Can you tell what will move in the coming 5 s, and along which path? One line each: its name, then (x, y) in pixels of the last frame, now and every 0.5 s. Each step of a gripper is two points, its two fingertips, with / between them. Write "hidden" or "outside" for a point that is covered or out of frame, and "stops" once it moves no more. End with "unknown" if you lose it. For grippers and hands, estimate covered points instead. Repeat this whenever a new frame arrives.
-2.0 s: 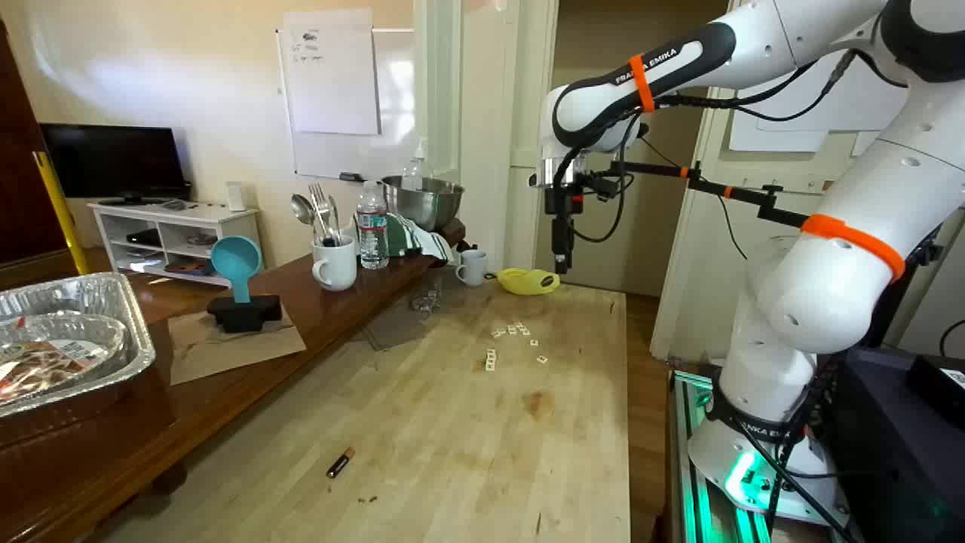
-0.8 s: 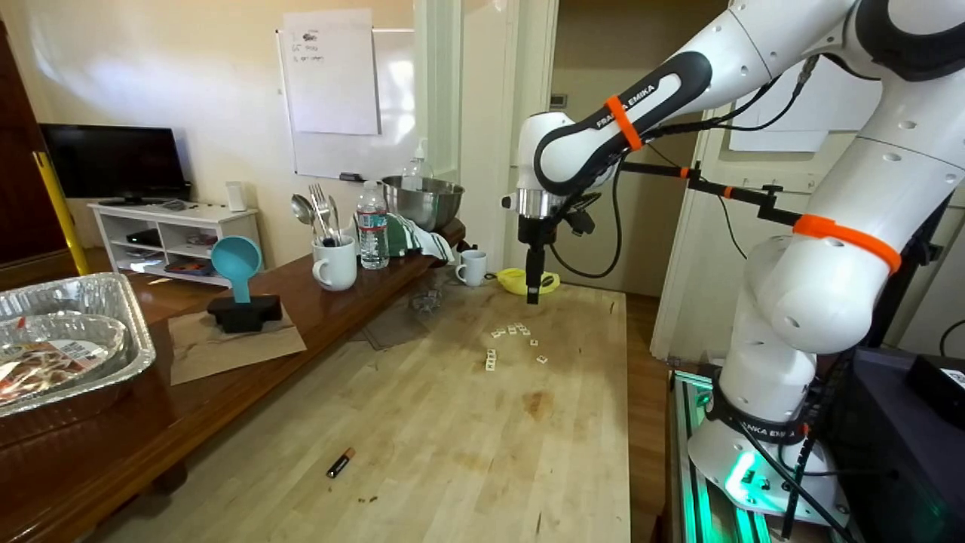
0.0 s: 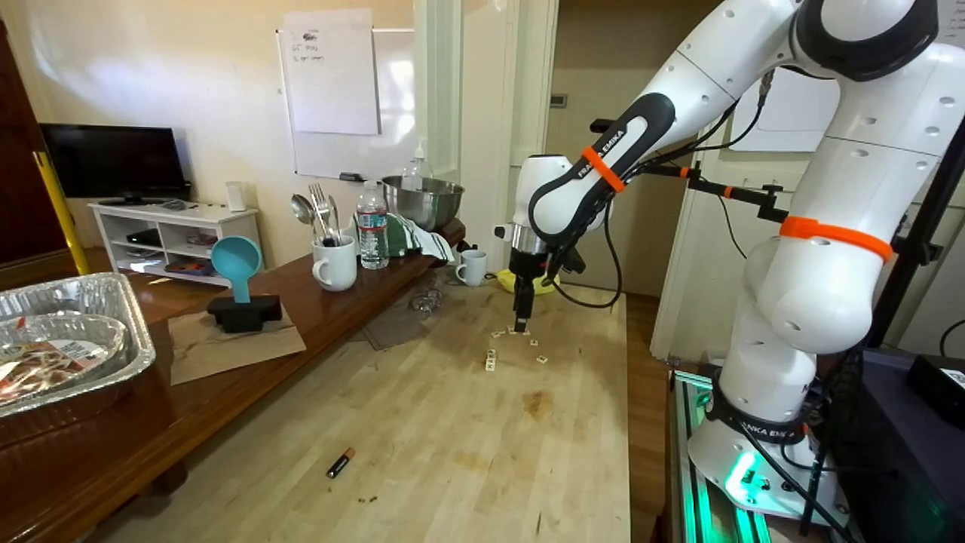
gripper: (517, 311)/(520, 330) (517, 314)/(520, 334) (513, 324)/(515, 344) (505, 345)/(505, 353) (496, 353)/(496, 354) (490, 357)/(490, 357) stops

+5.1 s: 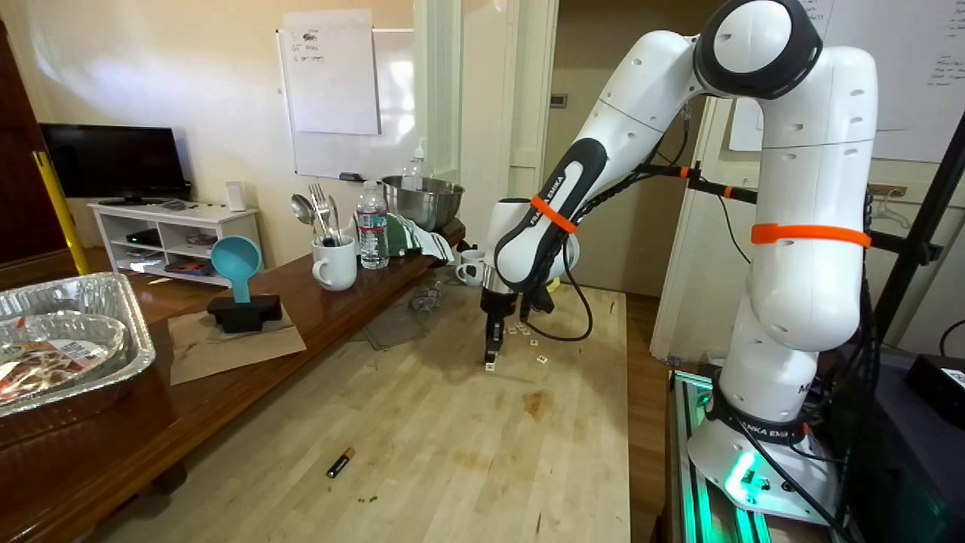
gripper: (489, 360)/(489, 360) (490, 359)/(490, 360) (494, 355)/(494, 355) (493, 349)/(493, 350) (500, 335)/(500, 335) (515, 326)/(515, 326) (514, 323)/(514, 323) (512, 326)/(512, 326) (510, 330)/(510, 330) (509, 332)/(509, 332) (508, 339)/(508, 339)

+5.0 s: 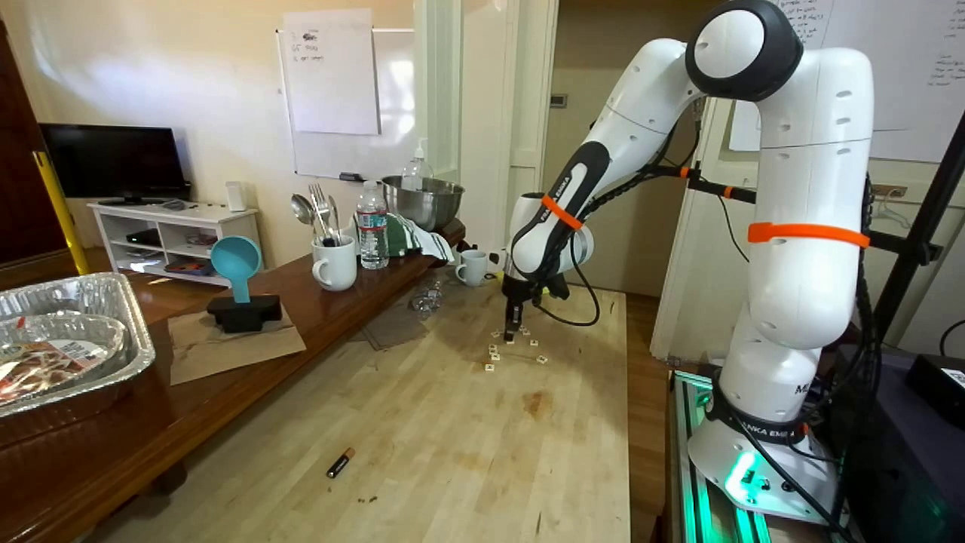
cream letter tile: (510, 342) (511, 352) (511, 360) (509, 364) (505, 365) (499, 365) (494, 365) stops
gripper: (508, 339)/(508, 339) (509, 348)/(509, 348) (509, 358)/(509, 359) (508, 361)/(508, 361) (504, 362)/(504, 362) (497, 362)/(497, 362) (495, 361)/(495, 361) (491, 359)/(491, 359) stops

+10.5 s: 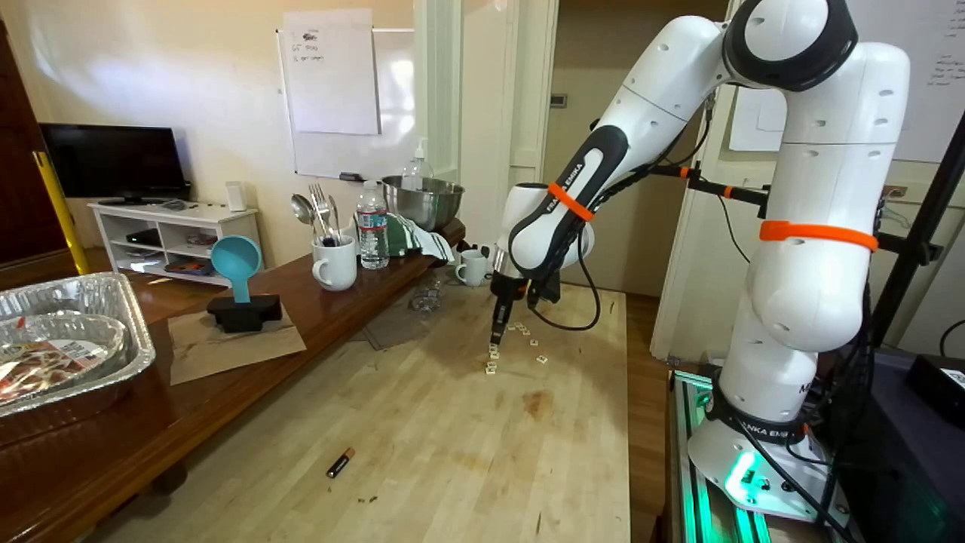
gripper: (495, 342)/(495, 343) (495, 340)/(495, 341) (495, 341)/(495, 341) (491, 341)/(490, 341) (489, 342)/(489, 342) (498, 334)/(498, 334) (503, 329)/(503, 330) (508, 324)/(508, 324) (524, 336)/(524, 336) (533, 334)/(534, 334) (536, 337)/(536, 337)

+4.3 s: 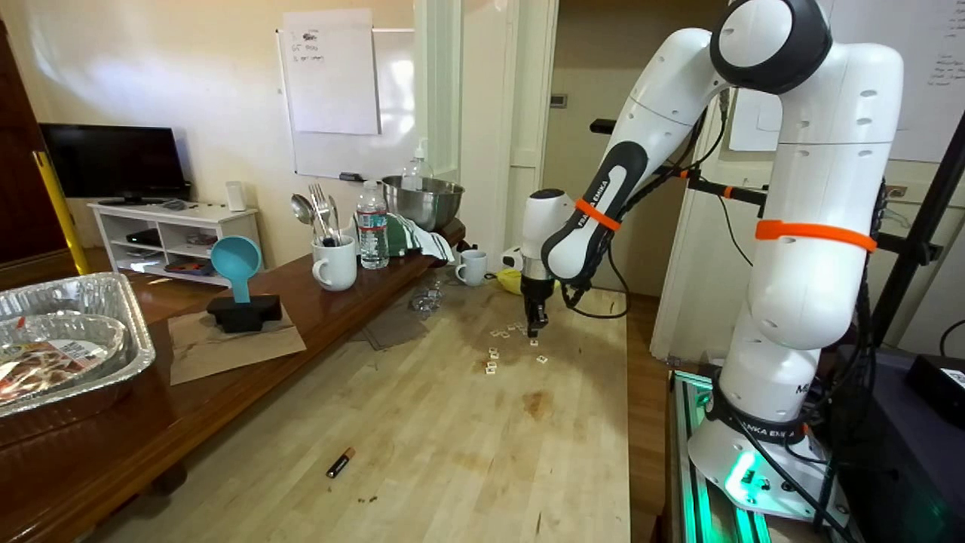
cream letter tile: (534, 342) (534, 342) (532, 343) (531, 344) (522, 346) (512, 347) (502, 348) stops
gripper: (532, 336)/(532, 336) (535, 336)/(536, 336) (538, 339)/(538, 340) (538, 341)/(538, 341) (526, 346)/(526, 346) (518, 345)/(518, 346) (506, 347)/(506, 347) (501, 346)/(501, 346) (502, 344)/(502, 344) (499, 334)/(499, 334) (502, 331)/(502, 332)

